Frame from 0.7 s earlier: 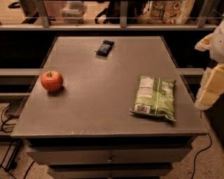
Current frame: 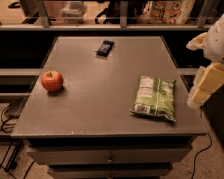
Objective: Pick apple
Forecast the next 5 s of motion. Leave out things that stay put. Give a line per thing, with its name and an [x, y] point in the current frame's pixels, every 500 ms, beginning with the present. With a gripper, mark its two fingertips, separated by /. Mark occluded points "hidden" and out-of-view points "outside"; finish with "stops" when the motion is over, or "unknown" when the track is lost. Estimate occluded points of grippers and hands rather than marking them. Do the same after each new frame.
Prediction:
robot gripper: [191, 105]/[188, 46] [169, 102]/[167, 45] [147, 100]/[146, 45] [136, 100]/[137, 46] [117, 100]/[118, 48] [97, 101]/[99, 52] [79, 101]/[81, 56] [64, 101]/[67, 59] [52, 101]/[55, 61] [41, 101]/[44, 66] [37, 96]/[38, 72]

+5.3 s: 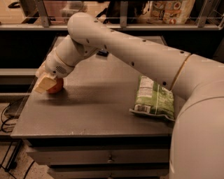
red apple: [53, 83] [53, 84] [53, 83] [54, 83] [54, 84] [58, 88] [59, 88] [58, 87] [56, 88] [55, 77] [53, 60]
robot gripper: [36, 91]/[36, 75] [36, 91]/[35, 77] [35, 88]/[35, 76] [36, 92]/[36, 76] [36, 96]/[36, 77] [40, 102]/[43, 68] [45, 105]/[49, 66] [48, 105]/[52, 71] [47, 100]/[48, 80] [46, 88]/[46, 68] [43, 73]/[43, 51]

